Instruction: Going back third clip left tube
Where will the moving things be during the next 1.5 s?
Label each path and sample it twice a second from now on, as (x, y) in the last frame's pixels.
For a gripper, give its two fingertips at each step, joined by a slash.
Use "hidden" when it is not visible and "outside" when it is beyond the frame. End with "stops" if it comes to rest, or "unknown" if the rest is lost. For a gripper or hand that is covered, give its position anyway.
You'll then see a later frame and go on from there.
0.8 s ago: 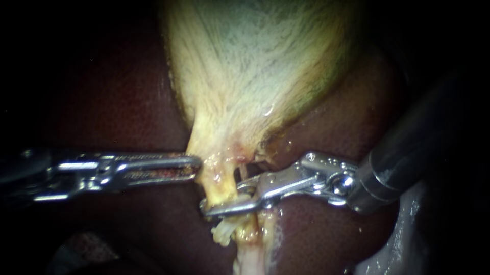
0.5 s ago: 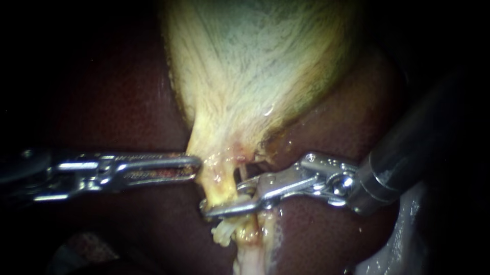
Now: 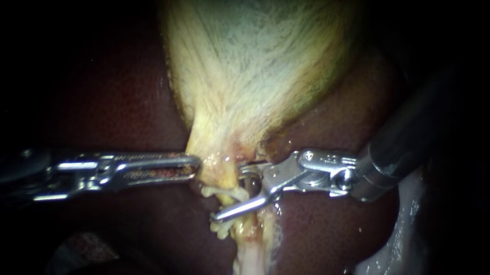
left gripper: (201, 163)/(194, 175) (198, 162)/(191, 176) (196, 163)/(190, 176) (213, 162)/(206, 175)
right gripper: (222, 173)/(213, 218) (236, 176)/(245, 217) (276, 164)/(287, 206) (288, 159)/(297, 203)

